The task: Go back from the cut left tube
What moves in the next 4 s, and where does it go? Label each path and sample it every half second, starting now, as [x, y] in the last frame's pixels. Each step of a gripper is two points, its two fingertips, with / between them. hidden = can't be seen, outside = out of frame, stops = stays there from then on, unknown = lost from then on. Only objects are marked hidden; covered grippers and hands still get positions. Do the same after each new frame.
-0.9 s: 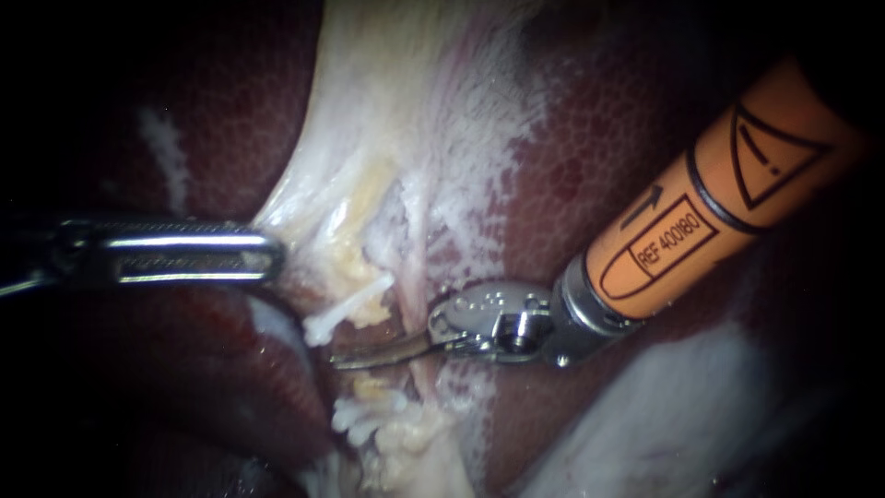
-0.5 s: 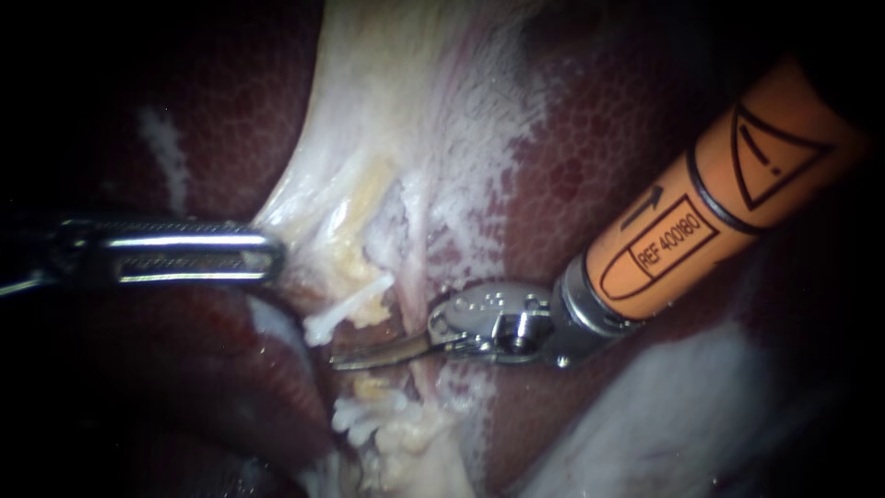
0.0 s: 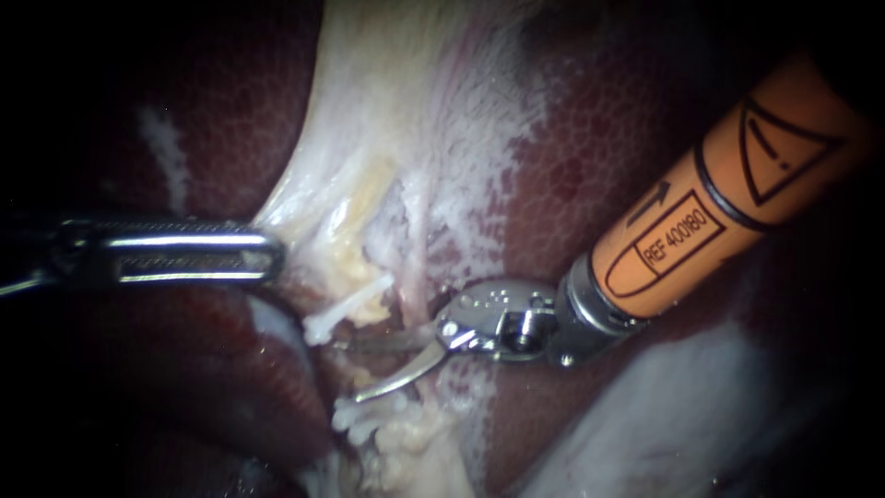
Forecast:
pale gallbladder with clipped duct: [376, 149] [376, 149] [376, 149] [376, 149] [377, 149] [380, 147] [391, 142] [412, 140] [414, 140]
left grasper: [278, 241]/[282, 263] [278, 241]/[282, 263] [275, 239]/[279, 261] [275, 237]/[280, 259] [277, 236]/[281, 258] [281, 232]/[285, 255] [297, 225]/[301, 246] [347, 225]/[350, 243] [354, 231]/[357, 249]
right scissors gripper: [329, 343]/[353, 400] [339, 338]/[362, 400] [404, 318]/[429, 381] [488, 266]/[514, 341] [518, 243]/[540, 327] [521, 235]/[546, 321] [527, 234]/[553, 320] stops

